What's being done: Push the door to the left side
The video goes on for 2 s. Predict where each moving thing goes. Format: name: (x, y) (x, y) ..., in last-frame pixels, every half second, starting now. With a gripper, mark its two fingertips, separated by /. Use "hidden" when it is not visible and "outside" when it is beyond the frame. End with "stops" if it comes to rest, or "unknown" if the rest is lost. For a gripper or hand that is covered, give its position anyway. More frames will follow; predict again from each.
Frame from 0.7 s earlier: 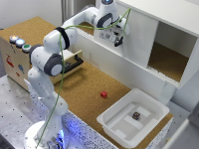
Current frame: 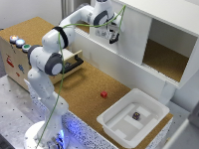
white sliding cabinet door: (118, 28) (114, 26) (110, 24) (105, 21) (101, 19)
gripper: (114, 32)/(111, 31) (109, 29)/(106, 29) (106, 28)/(103, 27) (101, 25)/(98, 25) (99, 23)/(95, 23)

